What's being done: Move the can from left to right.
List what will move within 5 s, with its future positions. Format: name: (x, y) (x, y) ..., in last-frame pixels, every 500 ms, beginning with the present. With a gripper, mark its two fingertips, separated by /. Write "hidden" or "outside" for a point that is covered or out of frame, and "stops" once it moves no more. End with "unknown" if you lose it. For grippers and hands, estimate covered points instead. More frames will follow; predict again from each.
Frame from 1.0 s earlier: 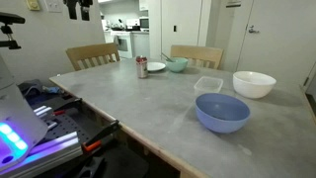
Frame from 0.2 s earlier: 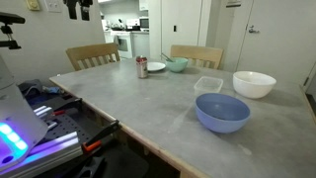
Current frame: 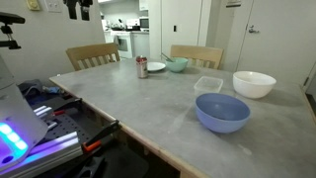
gripper: (87, 20)/(75, 19) (91, 19)/(79, 18) (107, 24)/(91, 24) (124, 29)/(107, 30) (134, 37)/(118, 38) (142, 46)/(127, 47) (144, 57)/(130, 55) (147, 55)/(134, 54) (149, 53)/(136, 52) (148, 60)/(135, 59) (145, 63)/(136, 62)

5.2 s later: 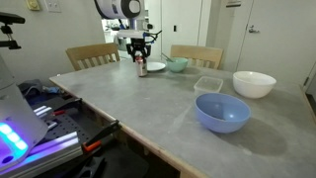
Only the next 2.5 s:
soda can: (141, 66) (125, 64) (109, 61) (93, 59) (95, 65) (97, 64)
gripper: (145, 63)/(135, 62) (132, 56)/(122, 54) (109, 52)/(98, 51) (98, 56)/(87, 55) (99, 62)/(88, 62) (104, 60)/(90, 60)

